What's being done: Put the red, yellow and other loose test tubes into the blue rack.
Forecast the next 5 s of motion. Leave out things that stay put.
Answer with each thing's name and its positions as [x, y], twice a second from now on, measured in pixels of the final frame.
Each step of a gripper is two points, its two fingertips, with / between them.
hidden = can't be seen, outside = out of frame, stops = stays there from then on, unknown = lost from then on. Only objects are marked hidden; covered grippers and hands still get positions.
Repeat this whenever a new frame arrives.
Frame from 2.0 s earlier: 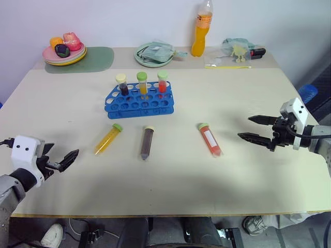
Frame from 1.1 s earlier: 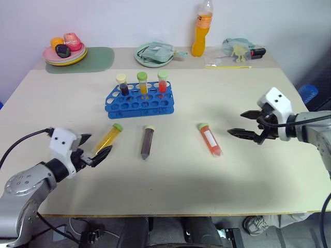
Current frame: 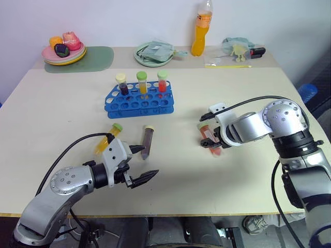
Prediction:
red test tube with green cap and white label: [210, 140] [208, 139] [169, 100] [152, 83] [159, 87] [158, 88] [158, 91] [160, 97] stops
left gripper: [146, 147]/[159, 170] [144, 150]/[158, 173] [118, 132]/[137, 147] [97, 116]/[122, 123] [98, 117]/[123, 124] [99, 117]/[124, 124] [100, 116]/[125, 124] [99, 115]/[124, 123] [114, 114]/[140, 124] [108, 121]/[130, 132] [88, 120]/[108, 135]
right gripper: [215, 133]/[202, 144] [213, 136]/[203, 141] [173, 101]/[163, 105] [157, 86]/[146, 89] [164, 88]/[153, 90] [163, 87]/[152, 90] [163, 90]/[152, 93] [171, 78]/[153, 87] [179, 103]/[171, 124] [175, 115]/[172, 140] [172, 119]/[169, 145]

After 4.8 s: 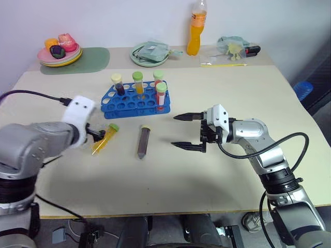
red test tube with green cap and white label: [160, 97] [163, 97] [164, 97] [164, 97] [167, 97] [168, 97] [168, 97] [168, 97] [168, 97] [167, 97] [164, 98]
yellow test tube with green cap: [104, 139] [106, 139] [107, 138] [105, 131] [117, 80] [142, 85] [147, 90] [148, 90] [148, 91] [147, 94] hidden
left gripper: [86, 119]/[105, 133] [92, 121]/[111, 137] [96, 128]/[112, 143] [97, 131]/[107, 140] [110, 88]/[122, 90] [136, 90]/[146, 91] [141, 94]/[152, 95] [142, 94]/[153, 95] [142, 95]/[153, 95] [140, 98]/[154, 99] [135, 104]/[156, 110]
right gripper: [173, 118]/[170, 143] [170, 121]/[168, 148] [169, 123]/[167, 150] [169, 122]/[167, 149] [170, 114]/[165, 140] [172, 110]/[164, 135] [173, 111]/[165, 135] [177, 114]/[168, 136] [181, 116]/[170, 136] [180, 116]/[170, 136] [179, 113]/[170, 134]

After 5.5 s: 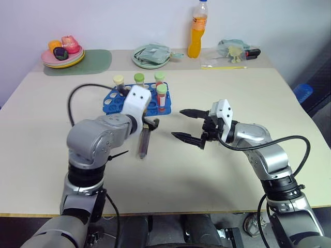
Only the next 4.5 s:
dark brown test tube with cream cap: [144, 142] [142, 141] [140, 141] [124, 123] [115, 93] [122, 86] [125, 90] [122, 91] [123, 98] [123, 100]
left gripper: [130, 110]/[158, 120] [133, 128]/[154, 135] [133, 136]/[146, 141] [118, 122]/[130, 126] [109, 93]/[121, 94] [116, 85]/[128, 85] [119, 90]/[131, 90] [116, 92]/[128, 91] [112, 94]/[134, 97] [79, 118]/[106, 126]
right gripper: [179, 111]/[171, 133] [178, 115]/[170, 136] [177, 116]/[169, 138] [178, 114]/[169, 135] [170, 107]/[160, 128] [165, 103]/[155, 125] [167, 103]/[155, 124] [167, 103]/[155, 125] [167, 105]/[156, 126] [201, 104]/[190, 122]

